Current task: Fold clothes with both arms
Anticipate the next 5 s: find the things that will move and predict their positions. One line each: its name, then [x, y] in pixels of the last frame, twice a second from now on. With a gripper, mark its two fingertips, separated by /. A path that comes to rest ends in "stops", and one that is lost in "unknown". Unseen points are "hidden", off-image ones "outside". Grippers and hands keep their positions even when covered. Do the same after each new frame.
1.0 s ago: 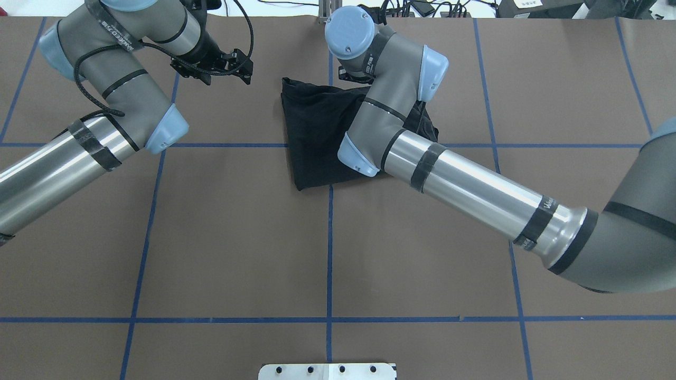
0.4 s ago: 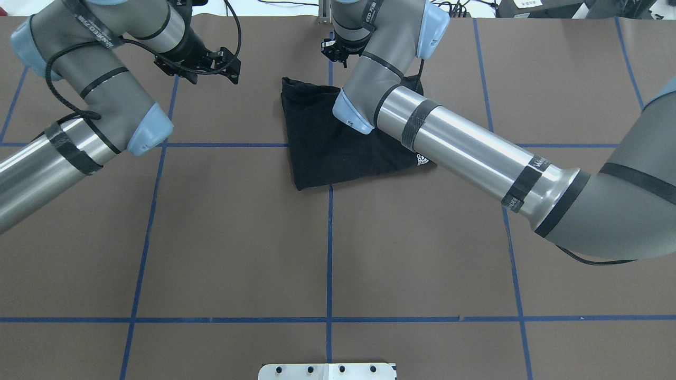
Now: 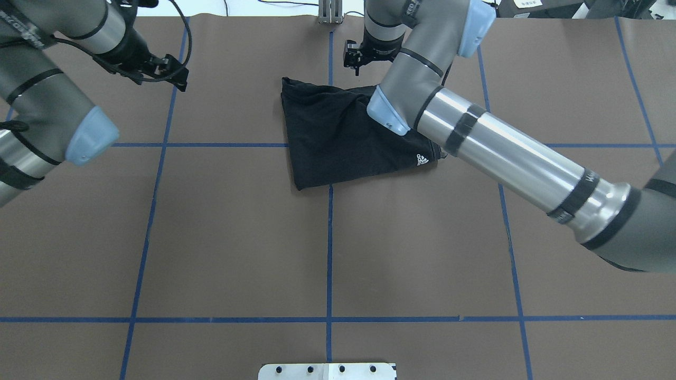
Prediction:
robot's left gripper: [143, 81]/[183, 88] [19, 71]/[60, 89] outside outside outside outside outside outside outside outside outside
robot's right gripper: [360, 73]/[396, 72] [444, 98]/[486, 90] [544, 126]/[586, 114] [637, 156]/outside outside outside outside outside stops

